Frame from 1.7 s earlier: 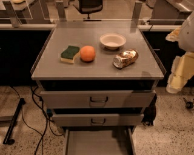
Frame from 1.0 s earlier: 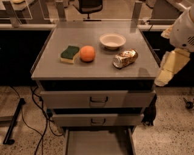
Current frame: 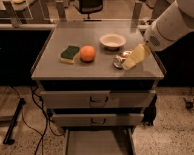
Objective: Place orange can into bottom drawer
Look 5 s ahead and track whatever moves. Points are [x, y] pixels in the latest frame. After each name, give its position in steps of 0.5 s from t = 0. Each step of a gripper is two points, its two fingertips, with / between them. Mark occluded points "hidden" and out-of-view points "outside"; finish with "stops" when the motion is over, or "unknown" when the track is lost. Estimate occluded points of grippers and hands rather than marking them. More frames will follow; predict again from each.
robot gripper: [125, 67]/[145, 35] [122, 68]/[141, 39] [120, 68]/[138, 42] [119, 69]/[136, 45] [118, 69]/[134, 47] [116, 68]/[131, 49] [114, 67]/[128, 50] [113, 66]/[125, 51] [112, 66]/[123, 52] [112, 66]/[122, 53] [113, 65]/[121, 54]

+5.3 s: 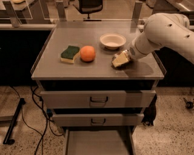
orange can: [123, 58] [123, 58] [129, 57] [134, 56] [135, 58] [141, 62] [156, 73] [153, 77] [151, 94] [148, 114] [146, 119]
robot gripper: [114, 64]/[120, 54] [114, 65]/[120, 54] [121, 66]/[127, 53] [127, 68]/[132, 52] [128, 69]/[133, 53] [136, 75]/[139, 54] [157, 89]/[155, 58] [155, 93]/[153, 62] [153, 110]/[149, 79] [152, 131]/[146, 99] [150, 136]/[145, 104]

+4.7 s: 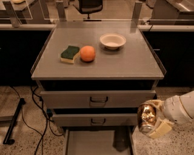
orange can: [147, 118] [146, 119] [141, 122] [135, 126] [132, 129] [128, 133] [123, 140] [120, 145] [119, 144] [118, 143] [116, 143]
robot gripper: [151, 136]/[146, 103] [150, 137]/[144, 104] [144, 139]/[139, 108] [137, 142]/[133, 112] [133, 144]/[129, 115] [129, 147]/[126, 120] [126, 152]/[123, 128] [123, 154]/[120, 134] [121, 154]/[119, 134] [119, 154]/[117, 133] [116, 154]/[115, 133]

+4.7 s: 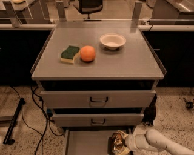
orange can: [118, 143] [115, 143] [113, 142] [111, 142] [109, 141] [108, 140] [107, 140] [107, 140] [107, 140] stops
robot gripper: [118, 154]/[117, 133] [116, 154]/[115, 132] [113, 153]/[113, 132] [111, 152]/[111, 131] [109, 151]/[109, 131] [107, 150]/[108, 130] [106, 149]/[107, 130] [106, 150]/[107, 131] [106, 150]/[108, 131] stops

